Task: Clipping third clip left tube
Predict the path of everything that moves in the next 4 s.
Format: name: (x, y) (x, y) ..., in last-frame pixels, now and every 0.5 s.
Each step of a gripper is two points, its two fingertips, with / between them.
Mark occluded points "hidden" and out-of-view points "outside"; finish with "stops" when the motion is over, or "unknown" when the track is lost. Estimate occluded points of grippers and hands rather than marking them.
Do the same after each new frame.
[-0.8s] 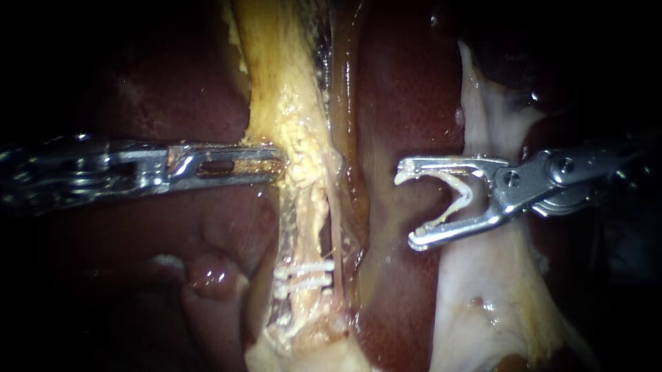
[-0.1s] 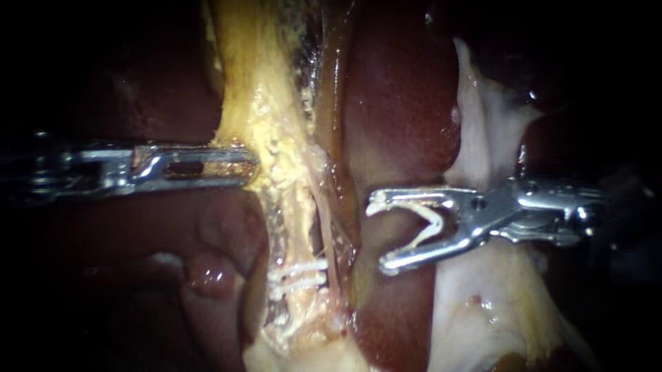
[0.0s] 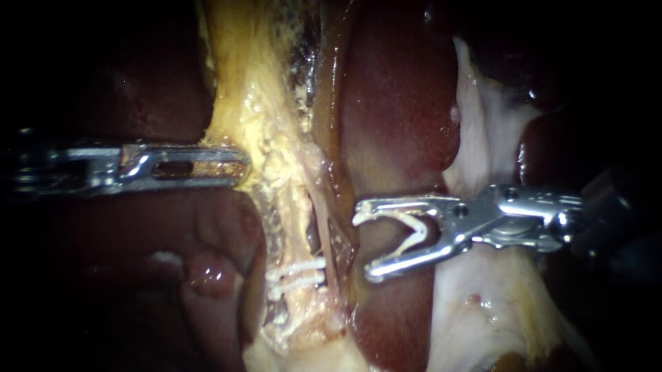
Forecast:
white surgical clip: (395, 236) (354, 245) (326, 248) (304, 254) (288, 258) (275, 261) (273, 237) (269, 225) (272, 226)
yellow gallbladder neck and duct: (273, 150) (265, 152) stops
left gripper: (250, 169)/(246, 160) (235, 175)/(231, 167) (230, 178)/(226, 169) (229, 178)/(225, 169) (227, 176)/(223, 168) stops
right gripper: (357, 208)/(366, 275) (321, 221)/(331, 281) (297, 224)/(306, 282) (275, 230)/(281, 289) (259, 237)/(269, 292) (243, 243)/(259, 295) (239, 227)/(255, 262) (236, 224)/(241, 242) (240, 231)/(242, 239)

